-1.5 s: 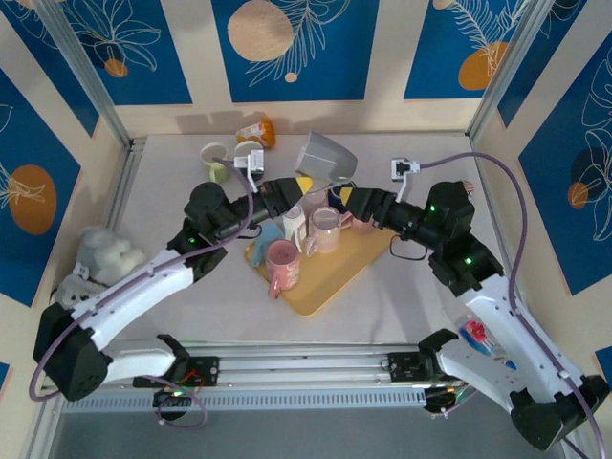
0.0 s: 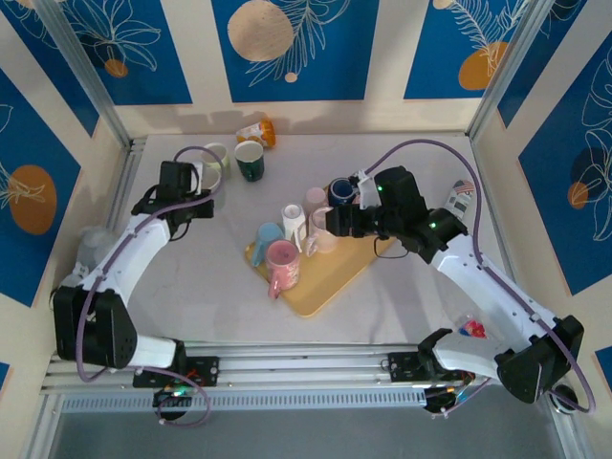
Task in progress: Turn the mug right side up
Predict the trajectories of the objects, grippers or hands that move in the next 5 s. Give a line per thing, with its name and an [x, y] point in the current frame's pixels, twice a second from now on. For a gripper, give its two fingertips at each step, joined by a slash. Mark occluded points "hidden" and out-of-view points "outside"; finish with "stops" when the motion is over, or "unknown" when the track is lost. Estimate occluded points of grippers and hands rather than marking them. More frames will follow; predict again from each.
robot's left gripper: [202, 200]/[206, 200] [189, 194]/[193, 194] [192, 196]/[195, 196] [193, 198]/[196, 198] [190, 198]/[205, 199] [195, 201]/[213, 201] [210, 221]/[227, 220] [213, 228]/[230, 227] [215, 234]/[232, 234] [218, 228]/[234, 227] [222, 223]/[237, 221]
robot's right gripper: [326, 219]/[342, 217] [323, 220]/[339, 217] [322, 218]/[338, 216] [320, 217]/[336, 216] [321, 216]/[338, 215] [346, 224]/[364, 227] [347, 234]/[364, 238] [341, 237]/[357, 243] [318, 250]/[335, 257] [305, 237]/[322, 247] [315, 243]/[329, 250]

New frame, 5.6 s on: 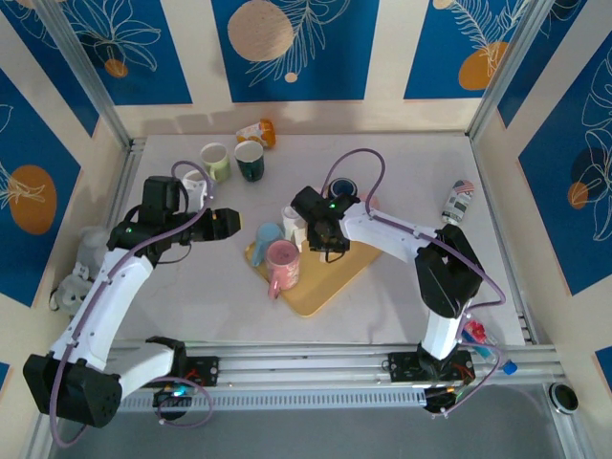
iridescent pale pink mug: [325, 231] hidden hidden [326, 206] [315, 180] [293, 167] [281, 158] [274, 155] stops
robot's left gripper: [227, 223]/[242, 221] [228, 223]/[243, 221] [229, 222]/[243, 218] [235, 216]/[244, 205] [249, 204]/[252, 191] [254, 191]/[252, 176] [260, 197]/[261, 181] [265, 185]/[263, 174] [262, 176]/[261, 173] stops
robot's right gripper: [321, 244]/[333, 244] [326, 248]/[332, 248] [326, 246]/[333, 246] [327, 225]/[333, 226] [312, 193]/[316, 197] [290, 182]/[294, 186] [280, 175]/[283, 178] [274, 173]/[277, 176] [268, 175]/[270, 178] [267, 173]/[270, 178] [267, 176]/[277, 184]

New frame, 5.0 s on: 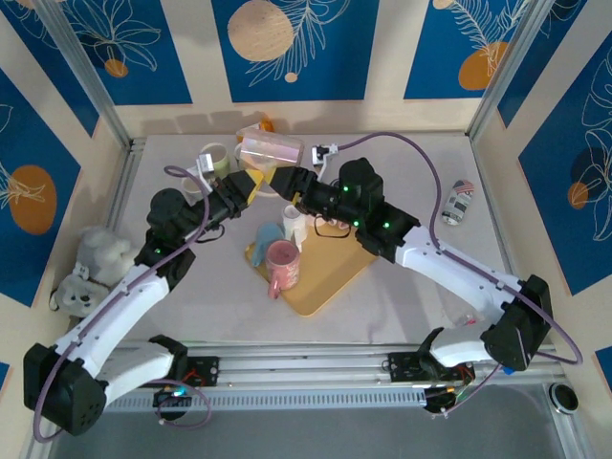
iridescent pale pink mug: [271, 156] [257, 176] [243, 194] [231, 196] [230, 187] [238, 190] stops
robot's left gripper: [261, 176]/[261, 174] [250, 191]/[253, 189] [227, 207]/[233, 207] [220, 202]/[226, 202] [219, 192]/[225, 193] [230, 197]/[235, 198] [230, 198]/[235, 199] [221, 190]/[237, 196] [211, 189]/[230, 192] [220, 231]/[236, 228] [220, 240]/[235, 236]
robot's right gripper: [267, 176]/[277, 184] [305, 194]/[321, 198] [314, 211]/[332, 214] [313, 212]/[331, 214] [313, 213]/[332, 215] [314, 214]/[333, 214] [312, 216]/[331, 217] [314, 216]/[333, 217] [321, 227]/[341, 231] [283, 269]/[301, 273] [271, 274]/[288, 279]

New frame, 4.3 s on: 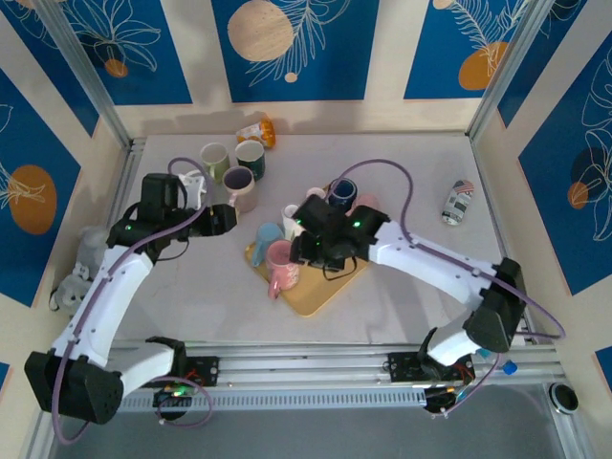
pink ghost-patterned mug: [282, 267] [282, 267] [282, 267] [284, 267] [288, 266] [289, 266] [290, 266] [290, 265] [299, 244] [311, 219] [301, 199]
robot's left gripper: [218, 216]/[235, 215] [220, 238]/[235, 235] [221, 239]/[235, 235] [221, 240]/[236, 236] [221, 240]/[235, 236] [222, 240]/[235, 235] [222, 240]/[236, 235] [222, 239]/[236, 234] [228, 235]/[238, 228] [237, 229]/[242, 218] [242, 219]/[243, 207]
robot's right gripper: [298, 257]/[318, 261] [270, 273]/[288, 278] [269, 276]/[286, 280] [279, 274]/[292, 276] [285, 273]/[297, 273] [291, 273]/[302, 274] [291, 276]/[300, 276] [293, 275]/[299, 275] [296, 264]/[303, 264] [311, 242]/[317, 243] [303, 217]/[308, 218]

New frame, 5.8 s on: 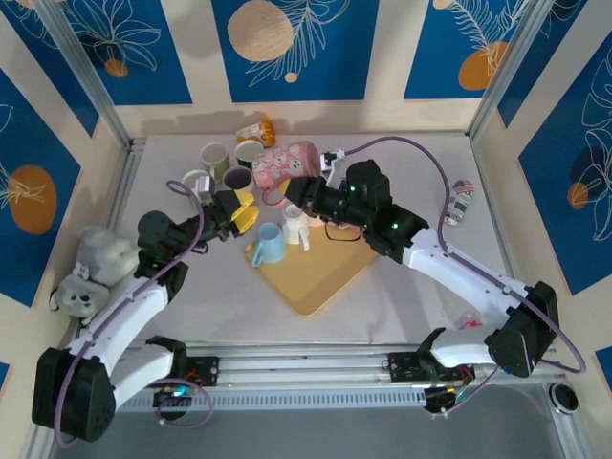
pink ghost-patterned mug: [285, 168] [276, 168] [272, 168] [275, 168] [270, 172] [269, 174] [275, 166] [282, 166] stops
robot's left gripper: [258, 208]/[253, 197] [267, 203]/[262, 195] [265, 195]/[262, 190] [269, 190]/[268, 188] [265, 195]/[267, 194] [251, 190]/[255, 191] [261, 177]/[266, 179] [272, 173]/[276, 175] [273, 178]/[277, 180] [272, 171]/[282, 176] [265, 154]/[282, 163]
robot's right gripper: [281, 188]/[284, 190] [271, 185]/[274, 187] [268, 189]/[270, 192] [274, 187]/[280, 193] [309, 196]/[324, 202] [327, 206]/[346, 211] [330, 207]/[348, 213] stops

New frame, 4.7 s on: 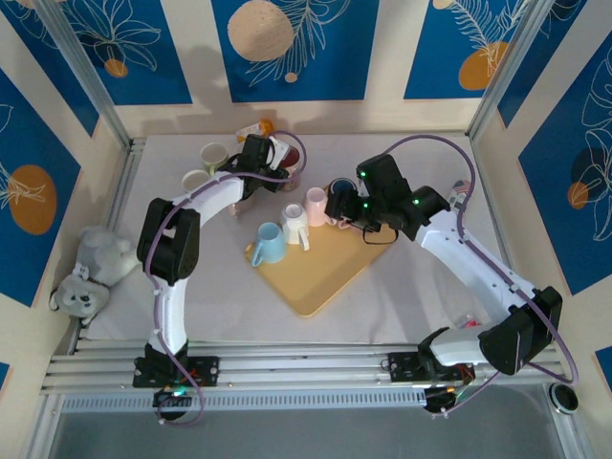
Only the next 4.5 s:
robot's left gripper: [271, 169]/[284, 176] [257, 147]/[276, 157] [258, 171]/[276, 175] [278, 202]/[294, 205] [280, 207]/[296, 210] [282, 208]/[297, 211] stops
robot's right gripper: [331, 209]/[348, 216] [338, 209]/[356, 213] [361, 211]/[380, 214] [361, 223]/[380, 229] [352, 216]/[372, 232] [344, 199]/[361, 216] [348, 209]/[364, 223] [350, 221]/[366, 231] [357, 226]/[367, 230] [357, 222]/[367, 226]

